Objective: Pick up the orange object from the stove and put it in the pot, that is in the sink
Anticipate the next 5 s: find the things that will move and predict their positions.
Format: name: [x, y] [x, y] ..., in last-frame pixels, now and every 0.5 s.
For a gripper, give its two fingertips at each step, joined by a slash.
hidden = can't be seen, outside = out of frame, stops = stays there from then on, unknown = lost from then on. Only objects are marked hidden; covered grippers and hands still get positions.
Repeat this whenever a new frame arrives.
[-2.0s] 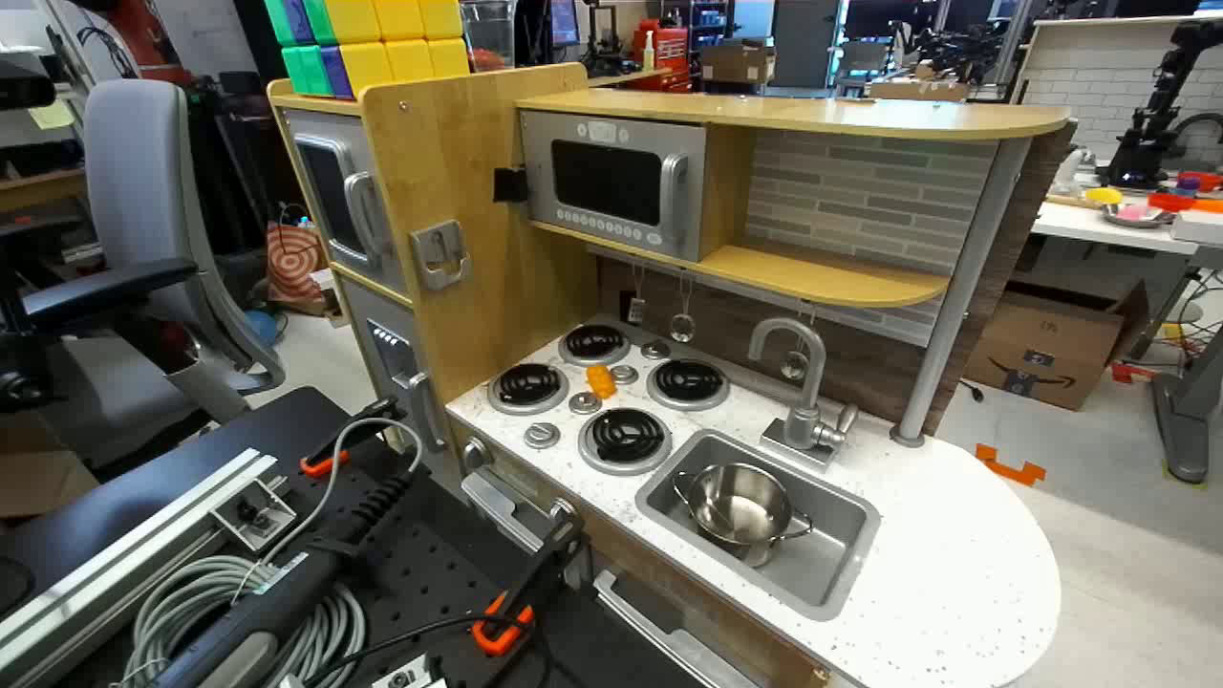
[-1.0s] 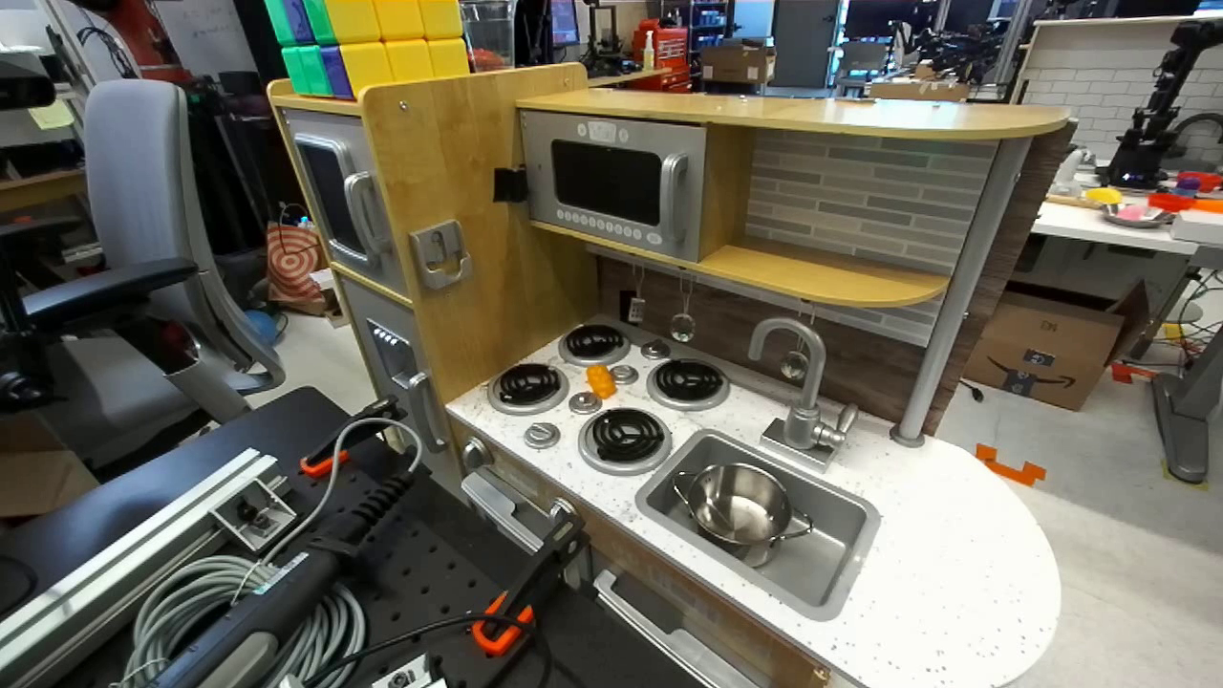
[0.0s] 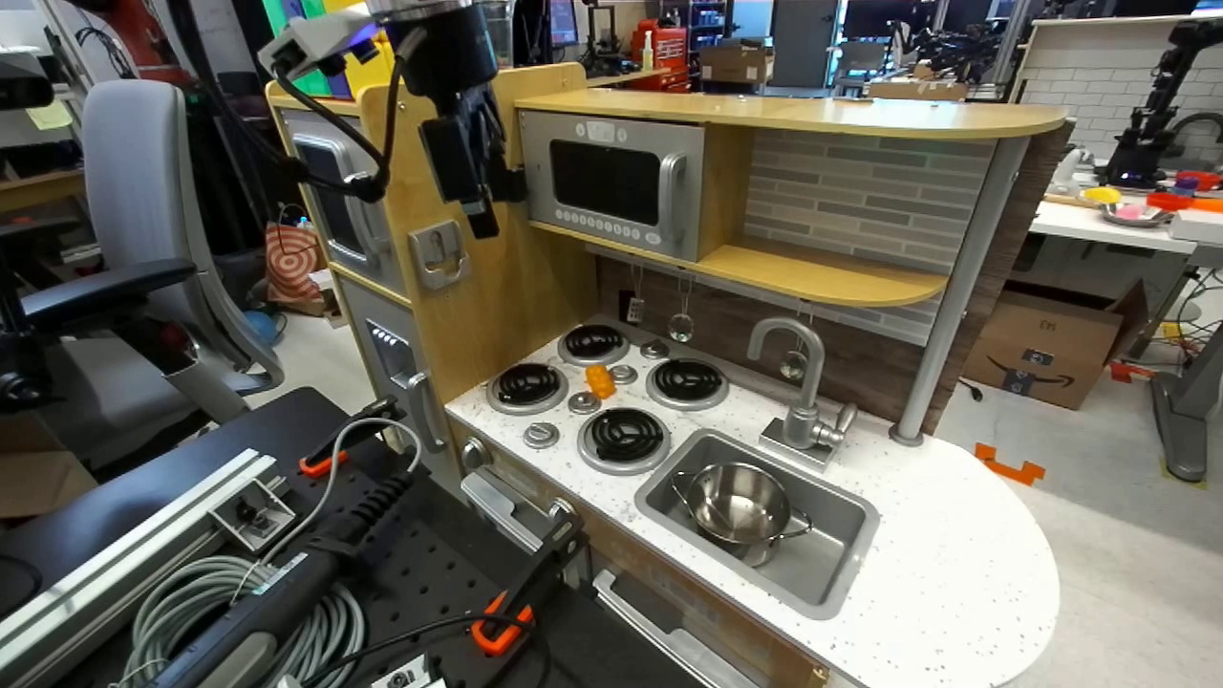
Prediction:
gripper: [492, 233]/[505, 195] [478, 242]/[467, 206] [470, 267]/[435, 243] [485, 280]/[428, 259] [469, 285]/[384, 278] [485, 276]/[380, 287] [526, 274]/[433, 285] [552, 298]/[475, 305] [589, 319]/[523, 320] [594, 322]/[526, 328] [588, 359]/[522, 365]

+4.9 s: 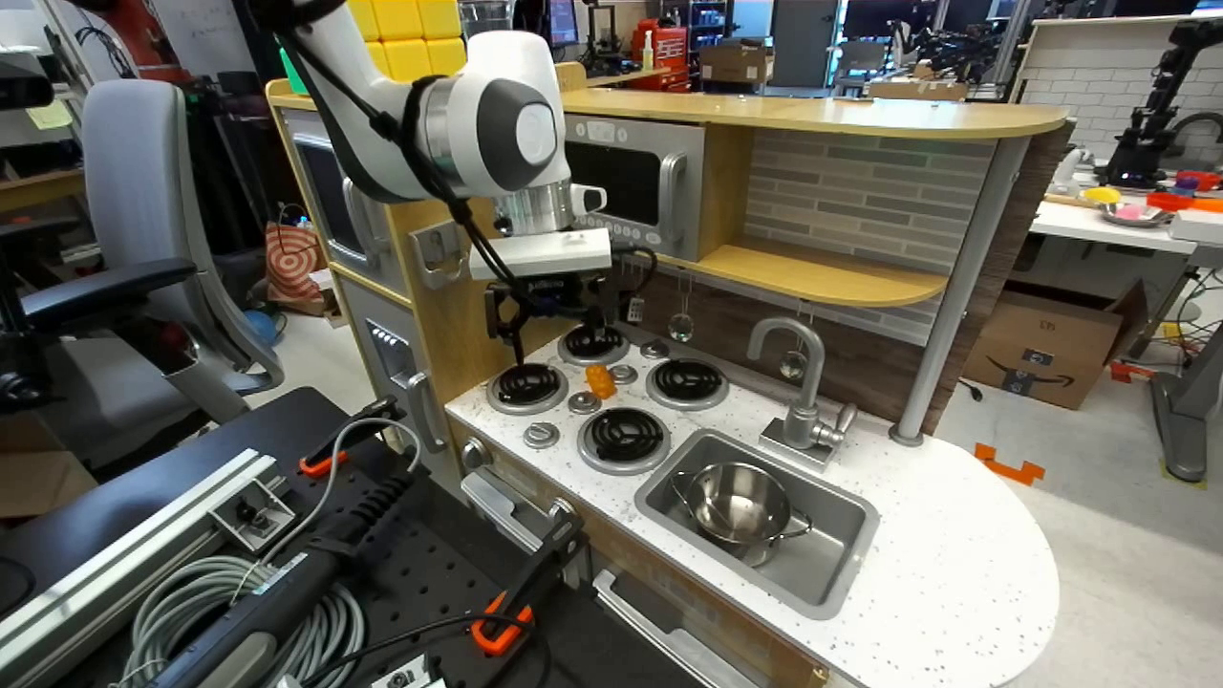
orange toy food: [600, 382] [600, 382] [600, 382] [600, 382] [600, 382] [600, 382] [601, 380] [603, 372] [614, 375] [637, 395] [662, 423]
gripper: [593, 351]/[526, 360] [581, 393]/[527, 384] [601, 395]/[548, 388] [643, 368]/[588, 378] [633, 373]/[579, 380] [619, 368]/[568, 374] [617, 378]/[579, 382] [609, 375]/[586, 374] [629, 393]/[605, 386] [653, 400]/[627, 387] [684, 443]/[660, 425]

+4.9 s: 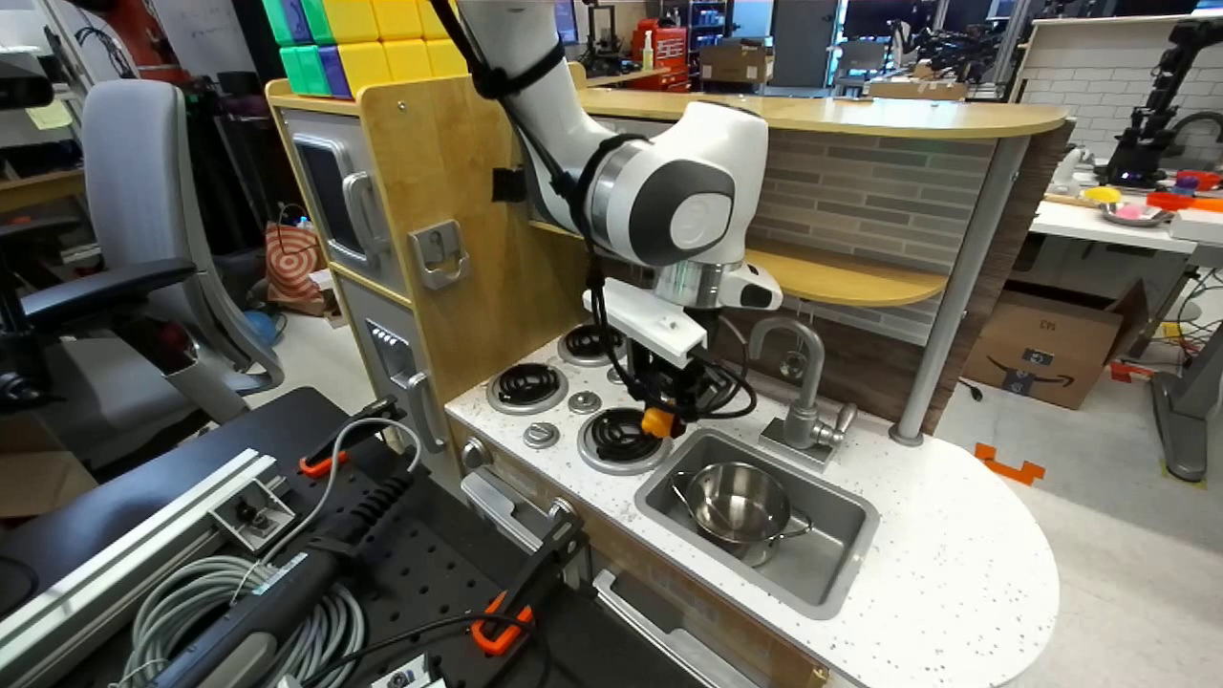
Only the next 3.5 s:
orange toy food: [657, 419] [696, 454] [734, 489] [743, 499] [737, 507] [733, 513] stops
gripper: [677, 434]/[653, 417] [715, 491]/[693, 473] [759, 501]/[738, 482] [769, 512]/[749, 494] [764, 518]/[743, 501] [778, 522]/[732, 492] [762, 494]/[723, 476] [736, 476]/[727, 473]

